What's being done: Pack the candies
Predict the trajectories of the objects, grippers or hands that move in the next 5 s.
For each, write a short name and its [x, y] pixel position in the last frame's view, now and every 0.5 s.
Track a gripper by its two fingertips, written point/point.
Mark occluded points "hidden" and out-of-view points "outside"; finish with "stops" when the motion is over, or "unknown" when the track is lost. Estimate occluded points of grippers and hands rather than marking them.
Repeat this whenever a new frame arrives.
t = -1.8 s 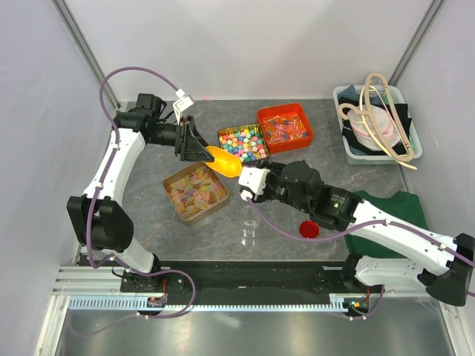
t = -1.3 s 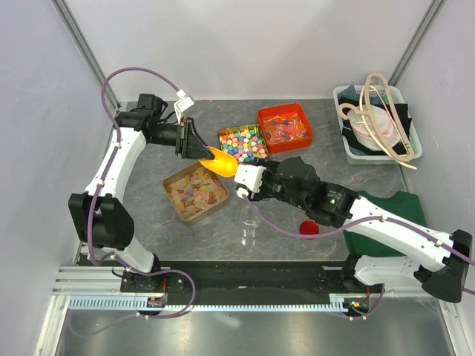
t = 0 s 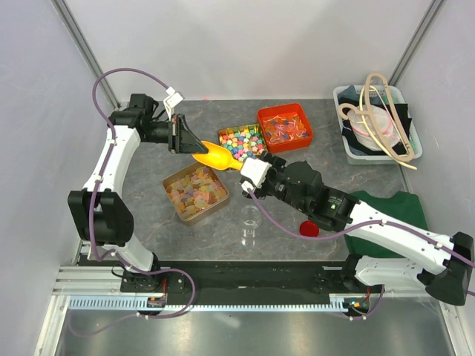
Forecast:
yellow plastic scoop: [225, 159] [225, 160] [224, 160] [220, 165] [220, 161] [217, 163] [213, 173] [208, 177] [205, 177] stops
brown tin of gummy candies: [196, 193] [196, 193] [196, 193] [196, 193] [196, 193] [196, 193] [196, 193] [195, 191] [194, 189] [193, 186] [191, 183]
robot's left gripper: [208, 151]/[208, 151] [208, 150]/[208, 150] [208, 150]/[208, 151] [207, 145]/[206, 149] [187, 136]/[193, 141] [169, 156]/[185, 162] [164, 162]/[177, 169] [170, 169]/[179, 174] [172, 173]/[177, 177] [173, 169]/[176, 173] [177, 166]/[180, 169]
robot's right gripper: [245, 177]/[255, 156] [245, 171]/[249, 162] [245, 173]/[248, 165] [245, 176]/[247, 169] [247, 172]/[249, 165] [245, 170]/[246, 163] [240, 172]/[240, 164] [236, 172]/[235, 165] [231, 173]/[230, 166] stops

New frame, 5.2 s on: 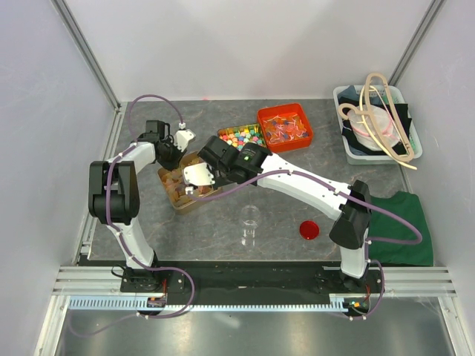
robot's left gripper: [175, 165]/[177, 167] [175, 165]/[175, 165] [174, 162]/[178, 167] [177, 164]/[177, 165] [175, 159]/[181, 165] [178, 163]/[180, 165] [171, 164]/[179, 171] [171, 165]/[176, 169] [174, 167]/[174, 167] [176, 165]/[176, 165] [179, 157]/[179, 157]
robot's right gripper: [232, 171]/[230, 164] [231, 171]/[229, 164] [232, 171]/[230, 164] [232, 171]/[230, 163] [231, 170]/[229, 163] [231, 170]/[229, 163] [231, 169]/[229, 162] [231, 169]/[229, 162] [231, 169]/[229, 163] [236, 163]/[233, 156] [237, 157]/[234, 151]

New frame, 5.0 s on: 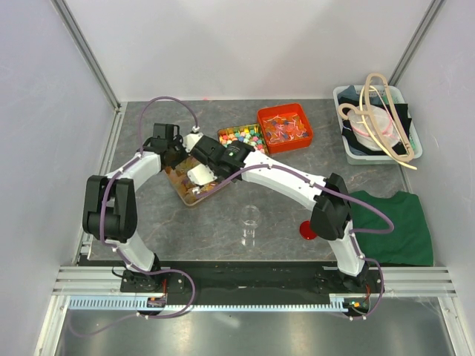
yellow plastic scoop: [203, 173] [203, 179] [202, 181] [202, 180] [202, 180] [201, 181] [200, 183] [198, 187] [195, 190] [195, 190] [200, 189]
brown tin of gummy candies: [194, 176] [194, 175] [194, 174] [195, 175] [195, 176] [195, 178] [194, 180] [193, 181] [194, 182] [194, 184] [199, 185]
robot's left gripper: [179, 157]/[179, 157] [179, 154]/[179, 154] [180, 154]/[180, 154] [180, 155]/[180, 155] [180, 157]/[180, 157] [180, 157]/[180, 157] [178, 159]/[178, 159] [178, 163]/[178, 163] [177, 165]/[177, 165] [177, 169]/[177, 169] [180, 172]/[180, 172]
robot's right gripper: [237, 157]/[234, 151] [235, 166]/[231, 161] [233, 168]/[229, 162] [235, 169]/[232, 163] [234, 173]/[230, 167] [233, 177]/[230, 171] [238, 176]/[236, 170] [227, 187]/[224, 181] [231, 191]/[229, 185] stops

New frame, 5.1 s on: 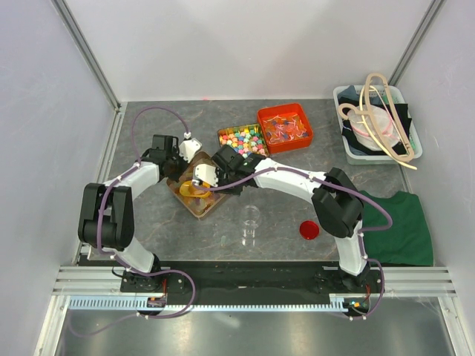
yellow plastic scoop: [201, 188] [201, 188] [201, 188] [202, 186] [204, 179] [212, 171] [230, 163] [253, 179] [264, 191] [274, 201] [278, 208]
brown tin of gummy candies: [200, 185] [200, 184] [199, 181] [198, 175] [199, 177] [199, 179] stops
robot's left gripper: [181, 172]/[181, 172] [181, 172]/[181, 172] [181, 167]/[181, 167] [185, 161]/[185, 161] [183, 162]/[183, 162] [182, 168]/[182, 168] [184, 169]/[184, 169] [182, 173]/[182, 173] stops
robot's right gripper: [229, 192]/[229, 186] [229, 191]/[229, 184] [229, 191]/[229, 185] [228, 191]/[229, 185] [230, 183]/[231, 177] [239, 186]/[239, 179] [262, 176]/[263, 169] [283, 192]/[285, 185] [303, 209]/[303, 202] [313, 213]/[314, 205] [312, 212]/[312, 205]

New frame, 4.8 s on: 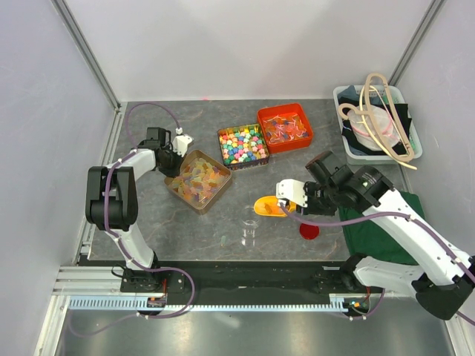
yellow plastic scoop: [279, 207] [277, 208] [273, 208] [268, 208] [266, 209] [268, 208] [268, 199] [263, 171] [244, 158] [226, 150] [218, 150]
robot's left gripper: [178, 174]/[178, 174] [178, 174]/[178, 174] [178, 174]/[178, 174] [179, 174]/[179, 174] [179, 174]/[179, 174] [178, 174]/[178, 174] [178, 174]/[178, 174] [179, 175]/[179, 175] [178, 175]/[184, 179] [166, 155]/[182, 163] [183, 144]/[193, 150]
robot's right gripper: [313, 211]/[312, 203] [311, 210]/[310, 202] [310, 206]/[309, 199] [305, 204]/[304, 196] [303, 205]/[301, 197] [306, 204]/[304, 196] [305, 200]/[304, 192] [300, 180]/[300, 172] [275, 167]/[277, 160] [256, 163]/[258, 157] [247, 163]/[249, 156]

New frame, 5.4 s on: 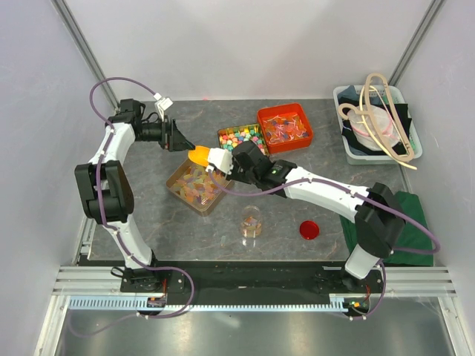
robot's left gripper: [188, 143]/[195, 148] [194, 150]/[197, 151] [199, 151]/[199, 151] [200, 153]/[200, 153] [200, 153]/[200, 153] [200, 154]/[200, 154] stops
robot's right gripper: [239, 170]/[241, 163] [239, 168]/[241, 161] [237, 168]/[239, 162] [231, 173]/[236, 155] [226, 169]/[230, 156] [223, 170]/[226, 161] [220, 168]/[223, 158] [220, 168]/[223, 160] stops

